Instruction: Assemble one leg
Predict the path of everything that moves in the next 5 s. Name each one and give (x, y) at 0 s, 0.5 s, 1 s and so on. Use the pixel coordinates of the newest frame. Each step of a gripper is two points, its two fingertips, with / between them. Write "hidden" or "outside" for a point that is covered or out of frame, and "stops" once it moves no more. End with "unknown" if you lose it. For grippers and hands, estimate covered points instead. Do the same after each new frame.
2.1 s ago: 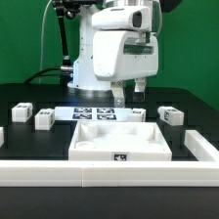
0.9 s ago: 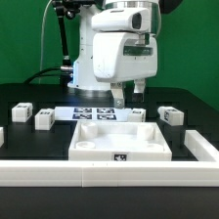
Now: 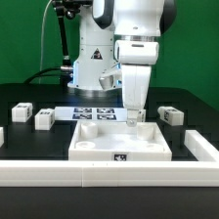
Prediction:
white square tabletop: (119, 142) (119, 142) (118, 141) (114, 140) (117, 141) (132, 144) (152, 147) (154, 148) stops
gripper: (132, 125)/(131, 117) (126, 133)/(125, 124) (123, 136)/(123, 128) (123, 132)/(123, 132) (123, 132)/(123, 132) (133, 134)/(132, 133) (149, 137)/(148, 136) (151, 139)/(148, 135) (153, 143)/(146, 132) (154, 130)/(150, 121) (160, 115)/(158, 108)

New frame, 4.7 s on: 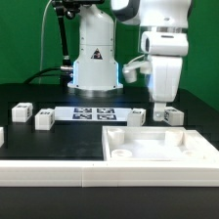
white table leg with tags: (171, 116) (171, 116) (171, 116) (171, 116) (171, 116) (171, 116) (171, 116) (171, 116) (171, 115) (171, 114) (171, 108)
gripper: (158, 120)/(154, 112) (159, 115)/(159, 108) (168, 111)/(184, 107) (172, 111)/(196, 107) (171, 115)/(198, 112) (169, 115)/(196, 113) (166, 114)/(191, 112) (164, 115)/(188, 113) (163, 118)/(186, 117) (169, 118)/(180, 117) (171, 109)/(182, 108)

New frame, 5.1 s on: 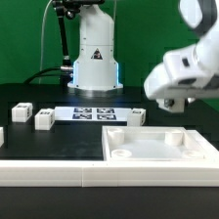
white table leg with tags: (171, 103) (174, 94) (178, 97) (181, 91) (181, 90) (180, 88) (187, 94) (191, 100) (195, 112) (201, 124) (202, 128)
gripper: (172, 102)/(183, 101) (176, 94)/(187, 94) (178, 91)/(190, 90) (179, 85)/(192, 84) (178, 77)/(193, 77) (171, 73)/(187, 72) (184, 77)/(201, 77) (182, 83)/(199, 82) (187, 94)/(205, 93) (195, 108)/(212, 107) (195, 111)/(211, 110)

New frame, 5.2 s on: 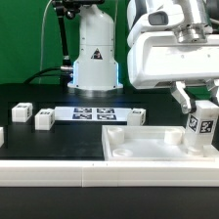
white table leg with tags: (202, 128) (199, 128) (197, 130) stops
gripper: (194, 111)/(211, 110) (192, 111)/(208, 110) (189, 116)/(205, 115) (181, 117)/(212, 115) (178, 116)/(214, 114) (180, 103)/(216, 101) (183, 111)/outside (183, 116)/outside (189, 116)/(214, 111) (193, 115)/(210, 112) (190, 113)/(210, 114)

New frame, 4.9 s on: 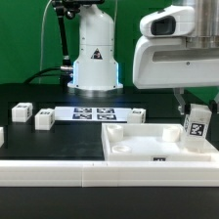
gripper: (190, 114)/(209, 113) (189, 112)/(207, 115) (189, 112)/(206, 117) (180, 112)/outside (183, 115)/outside (185, 119)/(217, 115) (195, 118)/(210, 115) (192, 117)/(209, 115) (186, 117)/(206, 118) (184, 117)/(201, 120) (186, 117)/(201, 120)

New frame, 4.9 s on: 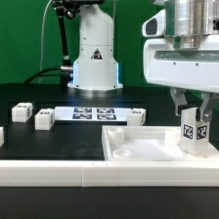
gripper: (185, 117)/(200, 120) (177, 117)/(217, 122) (178, 117)/outside (178, 122)/(217, 119) (189, 121)/(206, 120) (187, 121)/(206, 120) (188, 120)/(206, 123) (187, 120)/(200, 124) (180, 119)/(209, 126) (176, 120)/outside (178, 125)/outside

